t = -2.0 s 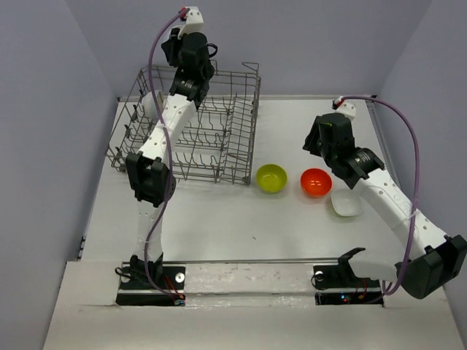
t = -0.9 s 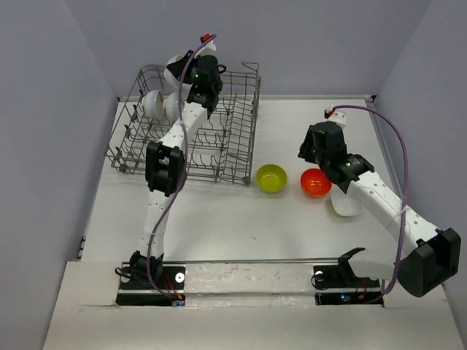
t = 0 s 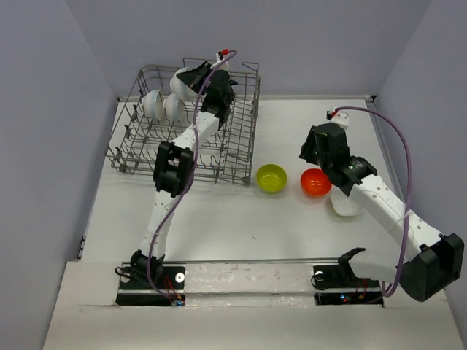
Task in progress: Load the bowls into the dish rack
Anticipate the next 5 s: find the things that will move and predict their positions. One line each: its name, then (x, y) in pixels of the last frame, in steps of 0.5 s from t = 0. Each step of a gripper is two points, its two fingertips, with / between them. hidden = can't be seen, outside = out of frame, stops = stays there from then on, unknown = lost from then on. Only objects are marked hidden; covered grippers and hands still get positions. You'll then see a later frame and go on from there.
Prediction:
round white bowl: (183, 84) (186, 90) (186, 93) (187, 95) (189, 96) stops
robot's left gripper: (178, 76)/(179, 77) (183, 82)/(183, 82) (183, 84)/(183, 85) (186, 86)/(186, 86) (188, 86)/(188, 87) (188, 86)/(188, 86) (190, 86)/(190, 87) (194, 90)/(194, 90) (193, 91)/(193, 91) (189, 88)/(190, 88) (188, 88)/(188, 88)

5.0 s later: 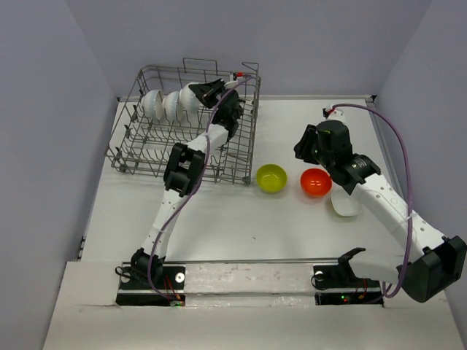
round white bowl: (190, 97) (186, 95) (188, 96) (193, 104) (193, 104) (194, 106) (195, 108) (195, 108) (198, 109) stops
robot's left gripper: (188, 88)/(188, 88) (184, 85)/(184, 86) (185, 85)/(185, 85) (194, 93)/(194, 94) (195, 95)/(195, 95) (196, 98)/(196, 98) (196, 91)/(199, 104) (195, 90)/(200, 104) (196, 92)/(205, 106) (195, 95)/(208, 109) (198, 93)/(216, 105)

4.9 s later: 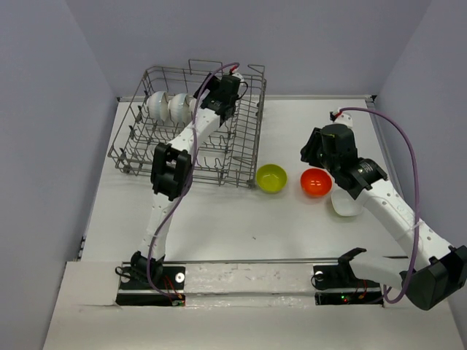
robot's left gripper: (197, 94)/(214, 106) (198, 90)/(218, 99) (191, 90)/(219, 91) (208, 125)/(235, 126) (210, 124)/(237, 125) (200, 125)/(227, 126) (200, 127)/(227, 127) stops
robot's right gripper: (302, 149)/(310, 151) (303, 151)/(311, 153) (310, 155)/(320, 158) (335, 174)/(345, 179) (342, 175)/(352, 181) (334, 174)/(341, 179) (331, 173)/(339, 178) (330, 172)/(338, 177) (329, 178)/(336, 183) (326, 178)/(333, 183) (327, 180)/(329, 181)

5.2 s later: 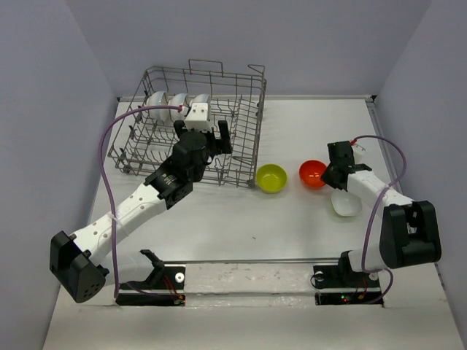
orange bowl: (314, 174) (317, 165) (320, 143) (315, 123) (304, 115) (296, 117) (289, 116) (283, 115) (279, 117) (276, 117) (274, 117)
robot's left gripper: (200, 130)/(227, 131) (202, 131)/(229, 132) (218, 121)/(246, 123) (232, 105)/(260, 108) (251, 107)/(277, 111) (258, 108)/(282, 112) (261, 112)/(282, 116) (261, 113)/(278, 116) (259, 111)/(272, 113) (258, 111)/(260, 111) (257, 111)/(258, 111)
robot's right gripper: (327, 180)/(327, 180) (330, 172)/(330, 172) (335, 151)/(335, 151) (329, 125)/(329, 125) (318, 120)/(318, 120) (308, 123)/(308, 123) (304, 118)/(304, 118) (298, 118)/(298, 118) (293, 120)/(293, 120) (290, 118)/(290, 118) (286, 114)/(293, 116)

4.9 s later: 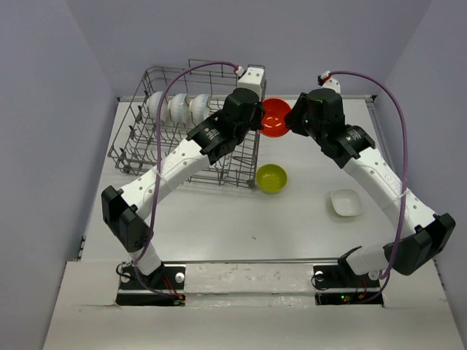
orange bowl: (274, 117) (271, 114) hidden hidden hidden (153, 116) (145, 121) (147, 121) (152, 125) (159, 130) (159, 133)
robot's left gripper: (257, 111)/(259, 111) (252, 108)/(253, 108) (219, 101)/(220, 101) (171, 100)/(173, 99) (161, 110)/(162, 110) (137, 119)/(137, 119) (136, 121)/(136, 122) (136, 113)/(137, 113) (145, 117)/(145, 117) (154, 121)/(155, 121) (152, 123)/(153, 124)
robot's right gripper: (286, 115)/(292, 117) (286, 108)/(294, 111) (278, 104)/(286, 107) (261, 106)/(268, 108) (257, 107)/(260, 108) stops

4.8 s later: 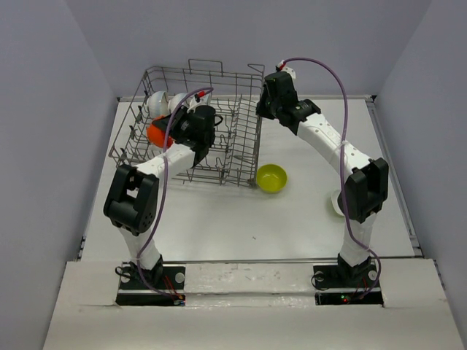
orange bowl: (160, 132) (158, 134) (163, 136) (167, 138) (169, 139) (164, 139) (164, 139) (166, 139) (163, 139) (161, 140) (163, 143)
robot's left gripper: (154, 123)/(154, 123) (153, 125)/(153, 126) (159, 127)/(160, 127) (165, 127)/(165, 128) (166, 128)/(166, 129) (160, 127)/(160, 127) (165, 127)/(166, 127) (166, 128)/(166, 128) (164, 128)/(164, 129) stops

